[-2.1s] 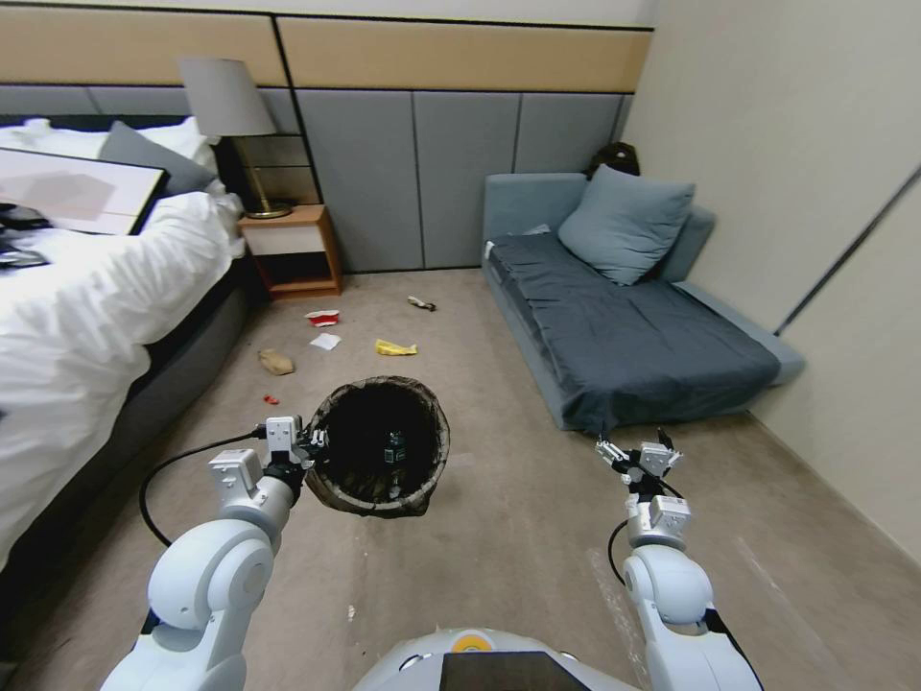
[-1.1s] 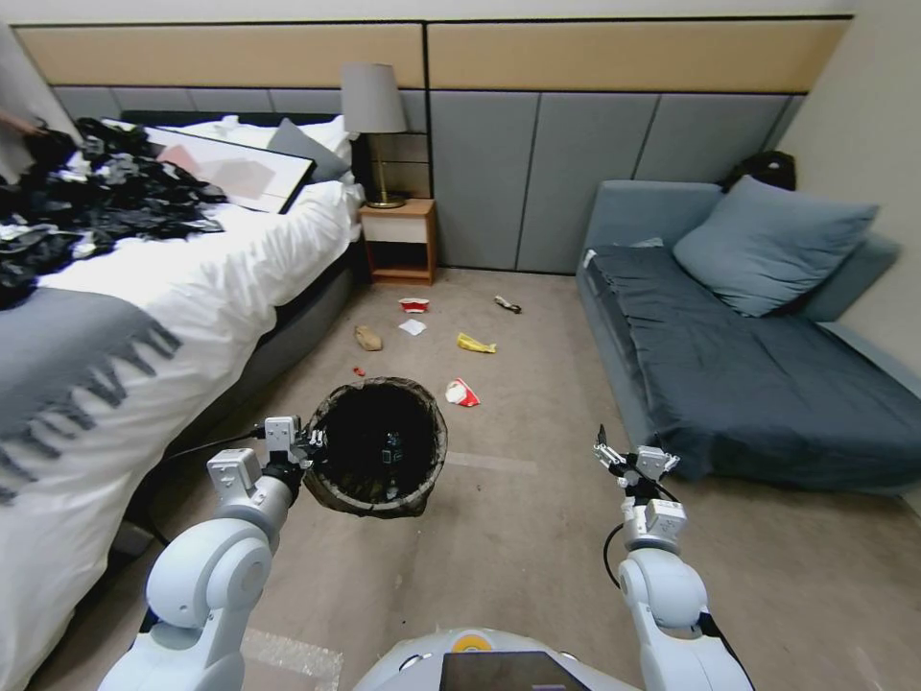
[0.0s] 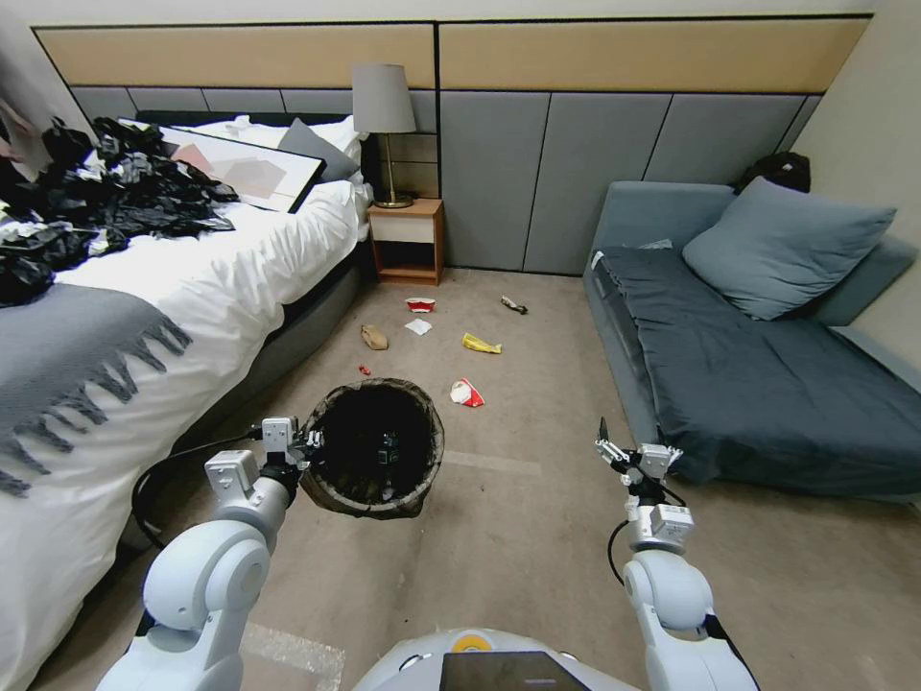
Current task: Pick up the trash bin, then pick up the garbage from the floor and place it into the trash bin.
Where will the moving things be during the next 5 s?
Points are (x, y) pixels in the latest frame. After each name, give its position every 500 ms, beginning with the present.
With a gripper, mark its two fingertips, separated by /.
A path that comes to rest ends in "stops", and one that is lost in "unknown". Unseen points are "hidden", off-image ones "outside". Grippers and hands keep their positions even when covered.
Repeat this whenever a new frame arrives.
crumpled red and white paper carton: (466, 393) (466, 396) (466, 409) (466, 425) (469, 435) (469, 435) (469, 435) (469, 438) (468, 454) (471, 473) (471, 472)

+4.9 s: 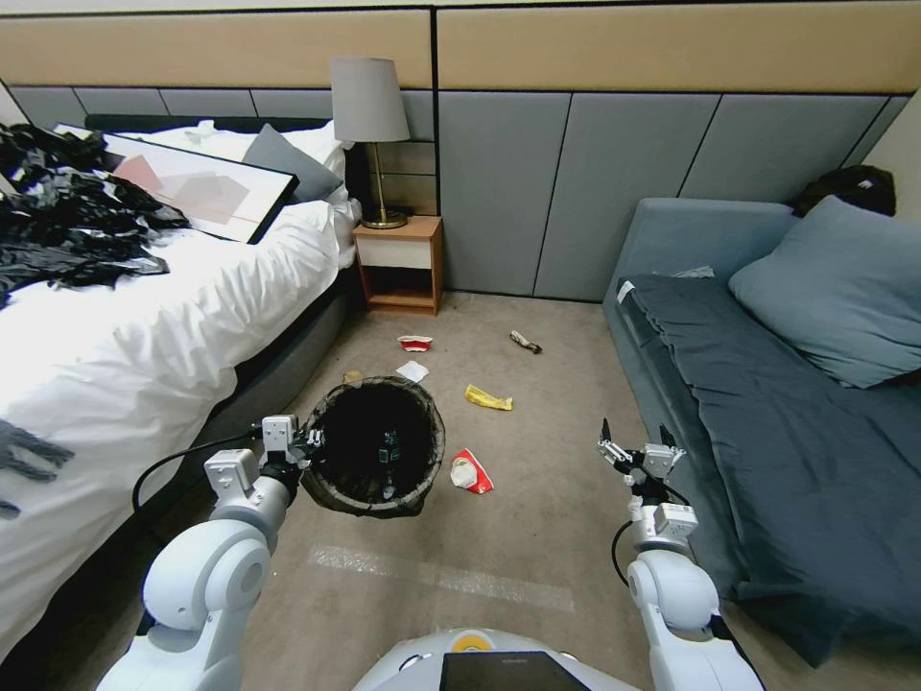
crumpled red and white paper carton: (471, 472) (471, 472) (471, 472) (471, 474) (471, 487) (471, 499) stops

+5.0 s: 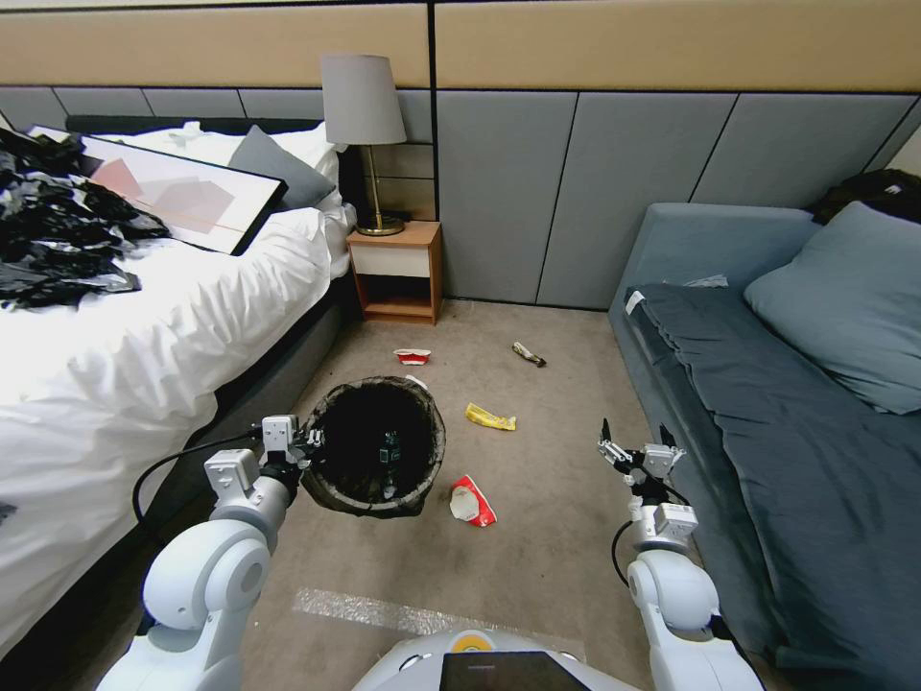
robot's left gripper: (321, 418)/(323, 418) (321, 418)/(323, 418) (321, 418)/(323, 418) (308, 419)/(311, 419) (309, 416)/(312, 416) (306, 415)/(309, 415) (302, 417)/(304, 417) stops
robot's right gripper: (659, 425)/(604, 420) (659, 425)/(604, 420) (659, 425)/(604, 420) (657, 422)/(602, 418) (630, 424)/(581, 420) (605, 420)/(561, 418) (569, 420)/(532, 420) (542, 433)/(509, 434) (497, 473)/(465, 476) (482, 484)/(451, 491) (483, 490)/(452, 498)

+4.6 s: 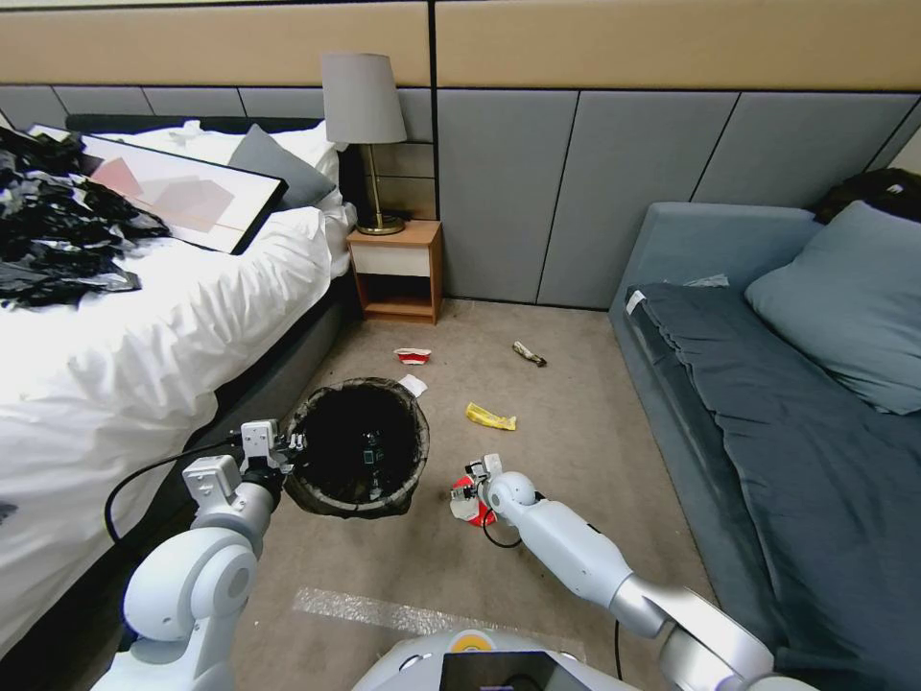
crumpled red and white paper carton: (471, 502) (471, 502) (472, 502) (473, 502) (474, 498) (463, 498) (465, 495) (468, 494) (488, 476) (500, 452) (473, 419)
robot's right gripper: (482, 486)/(451, 493) (483, 491)/(453, 498) (488, 495)/(458, 502) (490, 498)/(460, 505) (486, 497)/(466, 502) (474, 497)/(467, 499) (475, 493)/(475, 493) (479, 490)/(479, 490) (503, 472)/(502, 472) (516, 456)/(516, 456) (507, 395)/(507, 396)

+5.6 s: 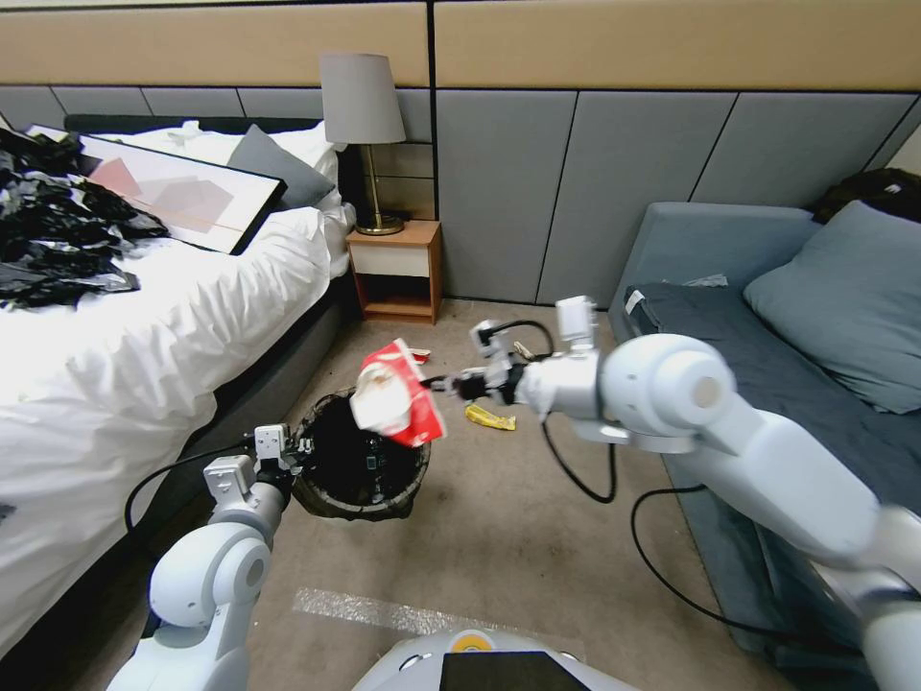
crumpled red and white paper carton: (399, 396) (379, 424) (378, 444) (372, 467) (365, 480) (360, 480) (357, 480) (367, 487) stops
robot's right gripper: (431, 381)/(431, 381) (393, 415)/(393, 415) (395, 423)/(394, 424) (395, 424)/(372, 428) (408, 410)/(364, 415) (487, 313)/(446, 307) (647, 302)/(595, 307) (671, 393)/(617, 396) (657, 412)/(604, 411) stops

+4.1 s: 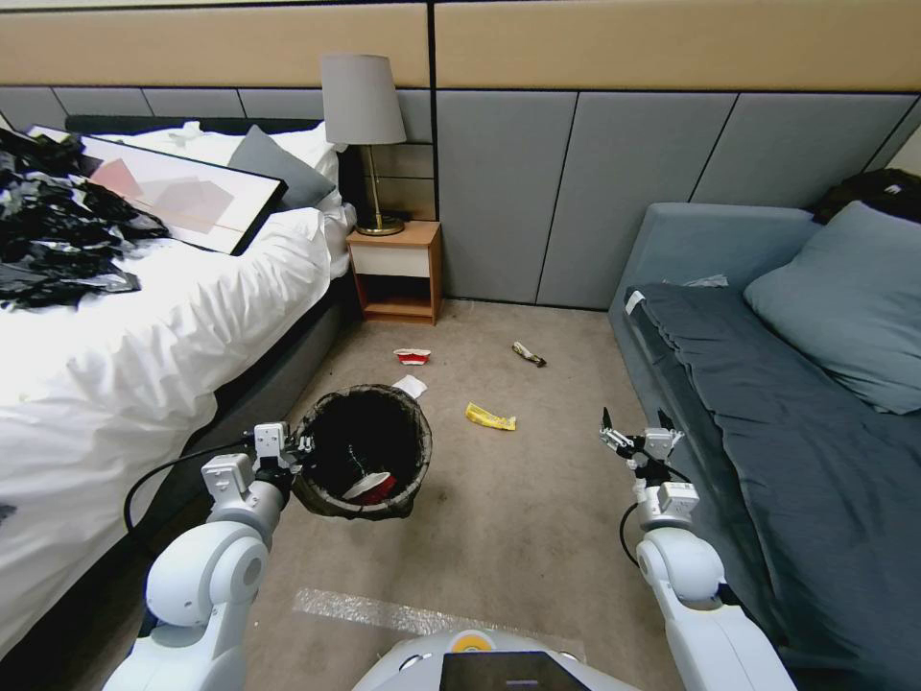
black-lined trash bin: (361, 452) (361, 452) (360, 451) (360, 451) (358, 451) (358, 451) (360, 453) (361, 458) (361, 464) (365, 470) (365, 472)
crumpled red and white paper carton: (371, 488) (370, 488) (369, 487) (368, 487) (367, 487) (366, 487) (366, 489) (366, 494) (368, 500) (372, 504) (372, 507)
robot's left gripper: (310, 426)/(312, 426) (309, 426)/(312, 426) (309, 425)/(311, 425) (307, 424)/(309, 424) (305, 424)/(308, 424) (304, 424)/(307, 424) (306, 426)/(308, 426) (309, 428)/(311, 428) (308, 437)/(310, 437) (313, 444)/(315, 444) (314, 448)/(316, 448)
robot's right gripper: (657, 410)/(604, 409) (654, 410)/(603, 407) (655, 409)/(604, 406) (654, 410)/(603, 407) (652, 410)/(602, 407) (649, 411)/(599, 408) (645, 413)/(595, 410) (641, 420)/(592, 421) (593, 441)/(552, 449) (541, 463)/(506, 474) (521, 496)/(488, 509)

